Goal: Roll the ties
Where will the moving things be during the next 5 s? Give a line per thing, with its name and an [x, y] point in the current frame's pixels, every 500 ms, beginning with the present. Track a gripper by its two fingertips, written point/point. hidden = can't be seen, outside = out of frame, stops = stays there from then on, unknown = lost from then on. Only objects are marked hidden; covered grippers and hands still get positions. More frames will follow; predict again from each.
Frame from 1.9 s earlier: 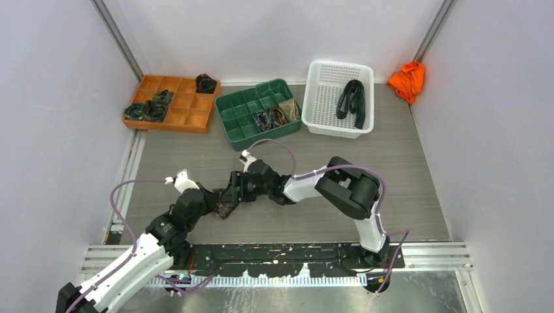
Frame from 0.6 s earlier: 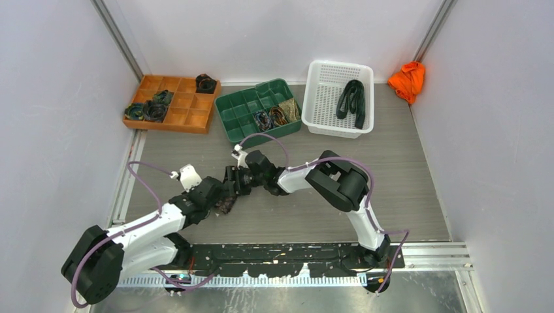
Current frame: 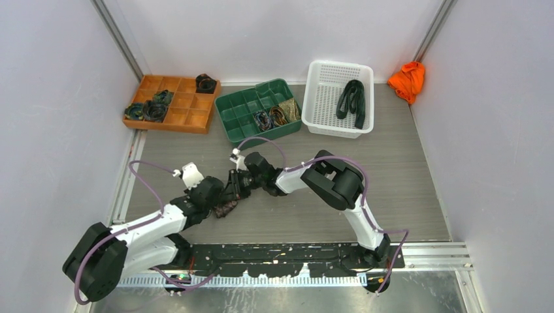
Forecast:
brown patterned tie: [225, 203] [221, 209] [216, 215] [216, 216] [216, 216] [222, 213] [238, 206] [253, 198] [263, 189] [266, 187] [267, 187]
robot's left gripper: [209, 193]/[210, 192] [211, 186]/[212, 186] [199, 186]/[200, 186] [183, 166]/[184, 165] [174, 169]/[175, 168] [173, 171]/[174, 170] [168, 177]/[169, 176] [202, 177]/[203, 176] [229, 185]/[230, 185] [255, 204]/[256, 204] [257, 200]/[258, 200]
robot's right gripper: [220, 203]/[222, 203] [222, 213]/[222, 213] [223, 211]/[232, 210] [231, 216]/[231, 216] [206, 224]/[206, 224] [198, 225]/[198, 225] [213, 225]/[214, 225] [251, 201]/[252, 201] [267, 164]/[276, 161] [293, 169]/[293, 169] [279, 179]/[280, 179]

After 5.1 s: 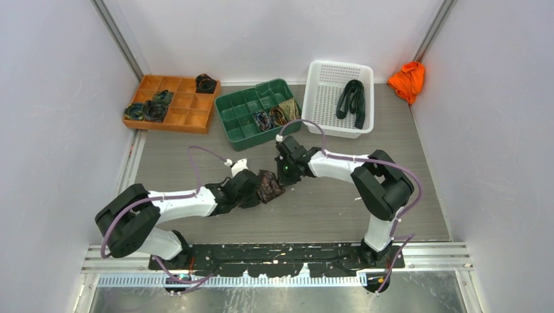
robot's left gripper: [258, 199]/[259, 198] [259, 197]/[260, 197] [241, 200]/[242, 199] [244, 199]/[245, 199] [254, 193]/[255, 192] [256, 188]/[256, 187] [262, 183]/[263, 183] [262, 183]/[263, 183] [252, 188]/[253, 188] [249, 192]/[250, 192] [253, 194]/[254, 194]
robot's right gripper: [278, 185]/[278, 185] [274, 193]/[275, 193] [290, 183]/[303, 183] [278, 194]/[294, 197] [268, 185]/[283, 190] [259, 180]/[270, 184] [258, 185]/[265, 188] [255, 185]/[264, 189] [263, 175]/[279, 180] [283, 183]/[300, 189] [264, 189]/[279, 195]

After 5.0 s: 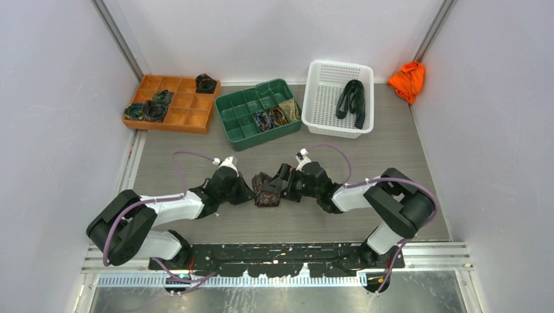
robot's left gripper: [254, 195]/[254, 194] [257, 198]/[257, 197] [257, 198]/[257, 197] [250, 197]/[251, 197] [239, 196]/[241, 196] [255, 186]/[257, 185] [260, 184]/[261, 184] [260, 184]/[261, 184] [260, 193]/[261, 192] [264, 196]/[265, 196] [264, 195]/[265, 195]
robot's right gripper: [263, 189]/[278, 195] [254, 193]/[265, 197] [254, 195]/[264, 199] [260, 182]/[279, 184] [286, 175]/[307, 176] [295, 192]/[304, 192] [277, 181]/[285, 181] [290, 168]/[294, 168] [296, 206]/[296, 206] [281, 194]/[281, 194] [284, 192]/[289, 191]

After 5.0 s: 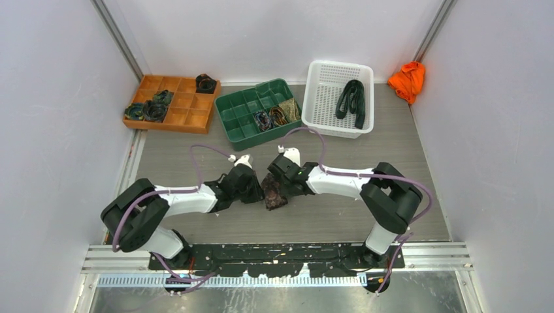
robot's left gripper: [263, 195]/[264, 195] [247, 203]/[248, 202] [251, 208]/[256, 205] [263, 202]/[268, 196] [270, 201]/[274, 195] [269, 208]/[273, 200] [242, 197]/[244, 196] [237, 209]/[238, 208] [249, 201]/[250, 200] [265, 195]/[266, 195] [267, 197]/[268, 196]
robot's right gripper: [285, 191]/[291, 190] [292, 187]/[308, 189] [279, 193]/[295, 194] [277, 192]/[290, 194] [279, 187]/[289, 188] [279, 187]/[288, 188] [283, 180]/[299, 181] [302, 186]/[306, 187] [294, 191]/[296, 191] [278, 196]/[280, 196] [284, 190]/[290, 190]

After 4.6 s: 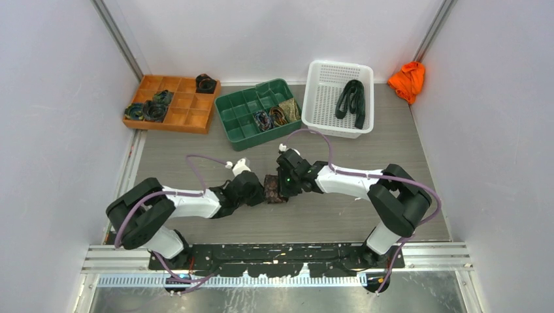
brown patterned tie: [276, 189] [278, 189] [279, 189] [280, 189] [279, 189] [277, 185] [276, 180] [275, 173] [272, 168] [269, 164] [268, 157]
robot's left gripper: [269, 195]/[270, 194] [260, 200]/[261, 199] [256, 183]/[257, 183] [266, 180]/[267, 180] [256, 185]/[257, 184] [263, 192]/[264, 192] [263, 184]/[264, 184] [271, 178]/[272, 178] [270, 175]/[271, 174] [265, 167]/[266, 167] [266, 165]/[267, 165]
robot's right gripper: [277, 195]/[278, 195] [285, 184]/[295, 183] [288, 207]/[306, 210] [282, 206]/[296, 213] [274, 199]/[287, 207] [274, 186]/[285, 196] [279, 178]/[290, 189] [271, 168]/[282, 178] [268, 166]/[278, 173] [264, 165]/[273, 170] [265, 166]/[270, 168]

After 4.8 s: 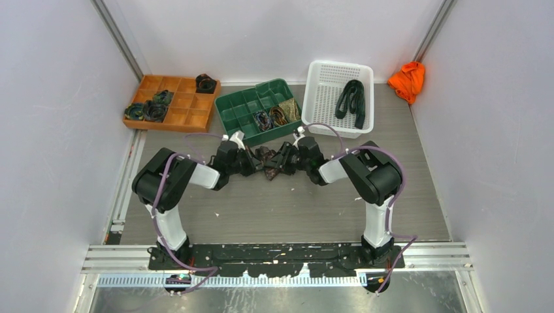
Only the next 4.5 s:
brown patterned tie: [267, 163] [268, 146] [268, 130] [260, 121] [251, 120] [251, 122] [251, 125] [251, 127] stops
robot's left gripper: [266, 166]/[267, 165] [254, 168]/[254, 167] [239, 142]/[240, 141] [233, 138]/[234, 137] [225, 139]/[226, 139] [225, 142]/[226, 142] [225, 145]/[226, 144] stops
robot's right gripper: [265, 166]/[270, 169] [268, 168]/[274, 171] [270, 145]/[276, 146] [251, 114]/[257, 115] [248, 126]/[254, 126] [244, 133]/[251, 131] [246, 136]/[255, 133] [244, 135]/[260, 129] [245, 140]/[262, 133] [250, 116]/[271, 110]

